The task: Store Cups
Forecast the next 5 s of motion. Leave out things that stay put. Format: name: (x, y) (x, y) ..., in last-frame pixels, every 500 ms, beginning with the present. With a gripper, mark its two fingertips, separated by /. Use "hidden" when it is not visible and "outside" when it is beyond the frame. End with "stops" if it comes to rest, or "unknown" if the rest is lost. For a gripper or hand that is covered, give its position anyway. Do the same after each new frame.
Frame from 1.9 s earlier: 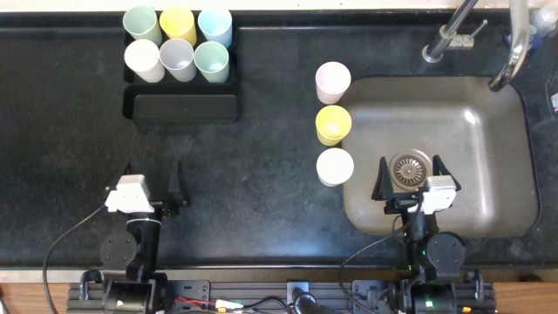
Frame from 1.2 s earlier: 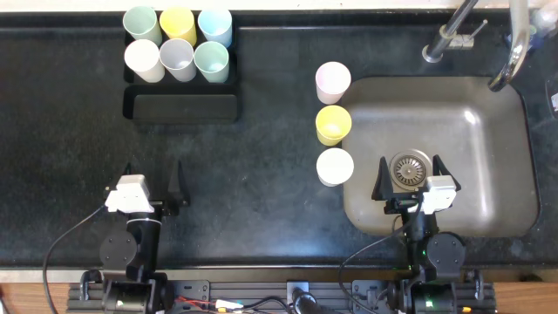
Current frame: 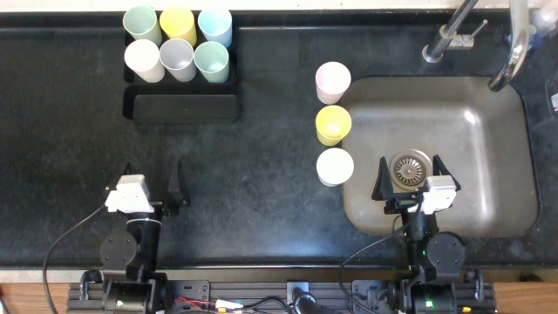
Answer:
pink cup: (333, 82) (333, 82) (333, 82) (333, 82) (333, 82) (332, 81) (327, 75) (245, 54) (113, 24) (124, 76) (131, 87)
robot's left gripper: (129, 164)/(174, 161) (139, 37)/(188, 38) (288, 25)/(329, 20) (288, 68)/(327, 55) (294, 87)/(332, 74) (291, 88)/(329, 76) (310, 73)/(312, 72) (283, 69)/(283, 69) (88, 37)/(89, 36) (100, 93)/(101, 93) (112, 97)/(112, 97)

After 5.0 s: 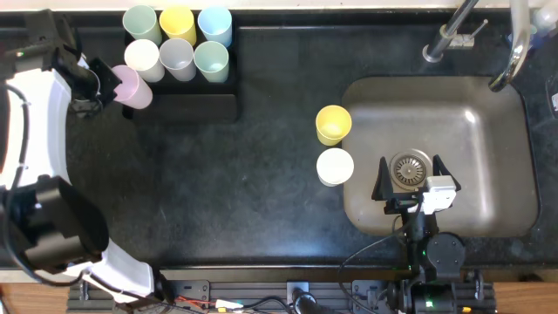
pink cup: (131, 87) (142, 92) (140, 94) stops
robot's left gripper: (112, 97)/(112, 97) (122, 102)/(123, 101) (120, 103)/(121, 102) (114, 110)/(132, 95) (107, 102)/(132, 81) (240, 69)/(282, 61) (300, 116)/(343, 119) (302, 131)/(343, 131) (290, 120)/(331, 117) (289, 123)/(327, 119) (301, 121)/(316, 120)

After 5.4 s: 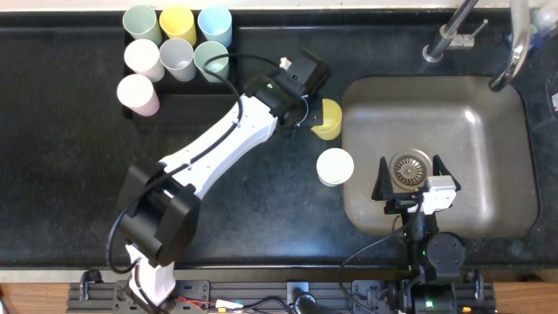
yellow cup: (325, 119) (324, 115) (254, 98) (178, 79) (174, 86) (177, 94) (182, 95) (179, 96) stops
robot's left gripper: (306, 115)/(309, 114) (306, 111)/(306, 111) (228, 83)/(228, 83) (150, 86)/(150, 86) (153, 95)/(153, 95) (156, 101)/(157, 101) (162, 101)/(163, 100) (157, 100)/(157, 100) (151, 104)/(163, 94) (132, 112)/(165, 81) (109, 175)/(153, 155)

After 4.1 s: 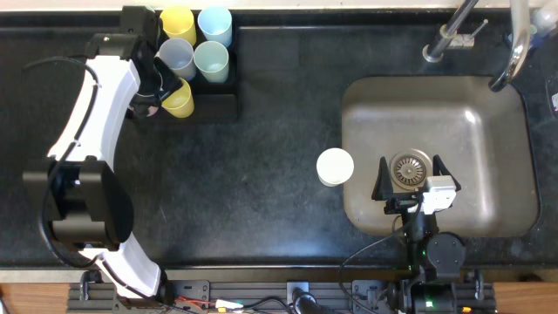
robot's left gripper: (144, 111)/(170, 88) (116, 115)/(151, 79) (112, 161)/(159, 152) (129, 162)/(176, 162) stops
robot's right gripper: (387, 159)/(436, 158) (387, 159)/(436, 158) (387, 159)/(436, 157) (387, 159)/(436, 158) (387, 159)/(436, 158) (387, 159)/(436, 158) (386, 160)/(435, 158) (368, 170)/(419, 156) (355, 184)/(390, 157) (349, 169)/(382, 144) (347, 168)/(379, 145)

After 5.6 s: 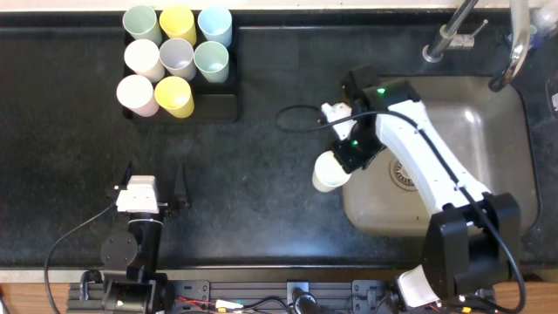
white cup: (331, 171) (308, 102) (240, 87) (223, 90) (215, 85) (215, 93) (220, 97) stops
robot's right gripper: (348, 165)/(348, 165) (339, 80)/(339, 80) (255, 74)/(255, 74) (239, 79)/(239, 79) (231, 73)/(231, 73) (231, 85)/(231, 85) (239, 89)/(239, 89) (238, 92)/(238, 92) (228, 102)/(255, 78) (228, 74)/(263, 50) (374, 37)/(427, 27)

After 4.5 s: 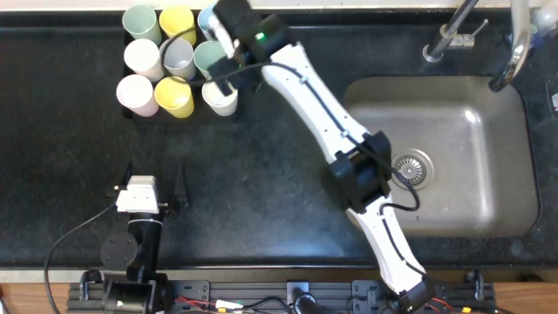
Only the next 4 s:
robot's right gripper: (227, 81)/(260, 57) (374, 31)/(427, 22) (382, 135)/(433, 136) (393, 172)/(444, 173) (385, 158)/(432, 159) stops

